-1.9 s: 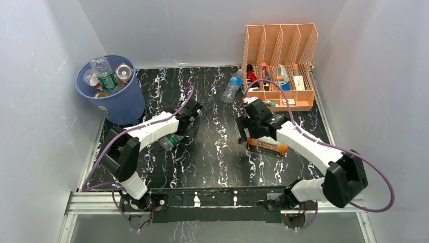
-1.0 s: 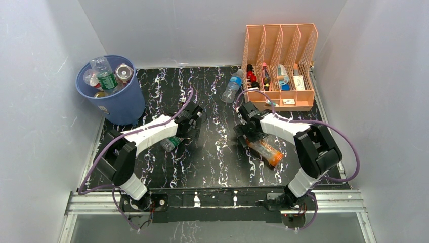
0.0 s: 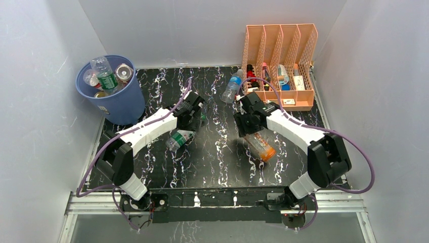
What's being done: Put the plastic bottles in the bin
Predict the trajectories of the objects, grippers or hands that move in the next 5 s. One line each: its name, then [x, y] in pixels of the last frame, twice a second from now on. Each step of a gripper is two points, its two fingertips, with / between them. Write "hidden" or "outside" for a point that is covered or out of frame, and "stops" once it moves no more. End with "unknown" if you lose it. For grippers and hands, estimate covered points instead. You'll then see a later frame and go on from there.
orange drink bottle: [258, 144] [254, 146] [242, 151] [241, 152] [241, 152] [241, 152] [241, 152] [238, 153] [236, 154] [236, 154] [232, 153]
green-label bottle with green cap: [185, 134] [185, 134] [184, 134] [185, 133] [167, 89] [128, 47] [117, 53] [109, 59] hidden hidden [97, 62]
clear green-label bottle: [105, 76] [105, 76] [105, 76] [105, 76] [105, 76] hidden hidden [91, 87] [92, 88] hidden [92, 88]
left gripper: [195, 131]/[183, 124] [195, 132]/[183, 125] [193, 137]/[180, 132] [192, 139]/[178, 135] [176, 97]/[160, 96] [142, 62]/[125, 65] [132, 65]/[115, 68] [124, 74]/[107, 78] [128, 74]/[101, 79] [127, 67]/[101, 75] [151, 93]/[131, 99]
right gripper: [241, 136]/[257, 132] [236, 138]/[254, 133] [232, 141]/[248, 137] [232, 141]/[247, 137] [234, 140]/[248, 136] [237, 143]/[250, 139] [231, 145]/[246, 141] [227, 149]/[243, 143] [225, 150]/[241, 145] [230, 149]/[243, 144] [226, 150]/[238, 148]

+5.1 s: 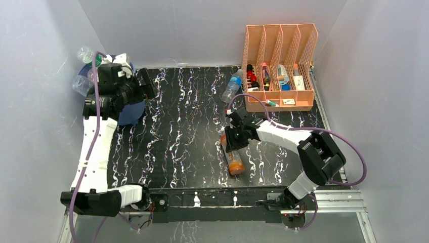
orange drink bottle: [231, 152] [213, 125] [204, 121] [198, 125] [192, 129] [174, 118] [145, 94] [118, 74] [104, 61] [100, 47] [104, 40]
left gripper: [153, 96]/[134, 101] [170, 109]/[154, 118] [176, 107]/[162, 116] [180, 105]/[167, 114] [184, 103]/[172, 112] [171, 90]/[159, 98] [141, 68]/[128, 76] [111, 49]/[99, 57] [95, 38]/[83, 46] [92, 28]/[81, 36] [97, 23]/[87, 31]
right gripper: [226, 150]/[237, 148] [208, 125]/[215, 117] [199, 121]/[206, 113] [193, 124]/[200, 117] [187, 128]/[194, 120] [190, 132]/[202, 128] [198, 135]/[216, 137] [203, 138]/[219, 139] [204, 140]/[218, 139] [203, 142]/[216, 141] [203, 147]/[216, 144]

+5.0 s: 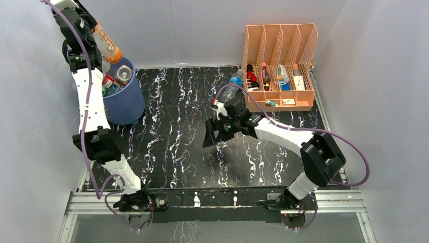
orange drink bottle: [104, 40] [107, 48] [111, 54] [109, 55] [104, 53] [129, 68] [138, 67] [142, 66] stops
green-label bottle with green cap: [97, 63] hidden hidden hidden hidden [97, 64] [97, 64] [97, 64] [94, 67] [91, 71] [88, 75]
aluminium can: [123, 75] [123, 76] [123, 77] [123, 77] [123, 77] [123, 77] [123, 77] [123, 77] [122, 79] [120, 82] [119, 85]
left gripper: [98, 23]/[87, 31] [103, 33]/[92, 40] [110, 39]/[95, 47] [112, 37]/[94, 46] [113, 38]/[94, 47] [113, 40]/[94, 49] [123, 37]/[105, 47] [125, 44]/[108, 54] [127, 55]/[112, 63] [129, 66]/[117, 71] [132, 76]/[122, 79]

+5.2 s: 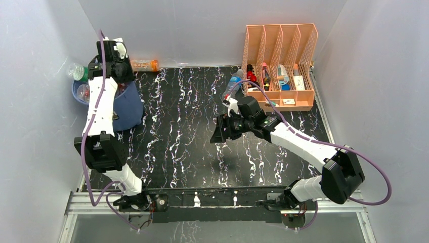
green-label bottle with green cap: [86, 77] [106, 70] [130, 62] [159, 56] [171, 55] stops
blue bin: [109, 100] [124, 94] [144, 88] [168, 82] [178, 81] stops
clear green-label bottle: [95, 97] [112, 89] [132, 81] [155, 76] [164, 74] stops
red-label bottle: hidden hidden [142, 76] [166, 72] [177, 70] stops
aluminium can: [119, 86] hidden hidden hidden [194, 67] stops
left gripper: [133, 80]/[124, 82] [148, 77]/[139, 79] [167, 74]/[159, 76] [194, 74]/[184, 75] [209, 76]/[194, 76] [162, 55]/[146, 64] [107, 32]/[91, 50] [132, 57]/[119, 69] [147, 65]/[135, 73] [143, 58]/[133, 65] [147, 62]/[137, 69]

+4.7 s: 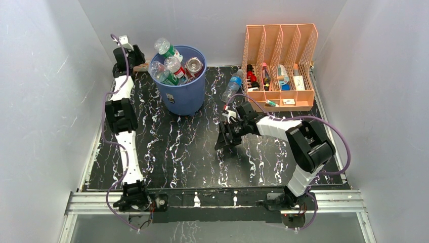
orange drink bottle: [139, 66] [138, 67] [137, 68] [138, 73] [139, 81] [129, 136] [112, 185] [95, 194] [91, 182] [95, 183] [96, 183]
left gripper: [145, 60]/[135, 66] [149, 63]/[139, 70] [149, 64]/[139, 71] [148, 58]/[137, 66] [147, 49]/[135, 58] [151, 68]/[138, 78] [141, 90]/[128, 102] [129, 107]/[115, 121] [125, 125]/[110, 137] [117, 137]/[83, 154] [110, 137]/[68, 157]
right gripper: [214, 149]/[228, 146] [214, 150]/[227, 147] [213, 150]/[227, 147] [213, 150]/[226, 147] [212, 151]/[226, 148] [211, 155]/[225, 151] [208, 165]/[222, 160] [206, 179]/[217, 174] [204, 194]/[212, 189] [207, 201]/[215, 197] [209, 203]/[217, 199]

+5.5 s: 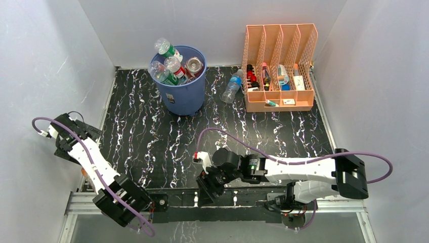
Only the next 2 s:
left gripper: [102, 133]/[58, 154] [103, 141]/[59, 158] [106, 145]/[63, 156] [107, 146]/[67, 153] [106, 149]/[69, 156]
right gripper: [209, 203]/[217, 199] [207, 208]/[222, 204] [207, 208]/[225, 204] [209, 202]/[229, 200] [212, 199]/[232, 197]

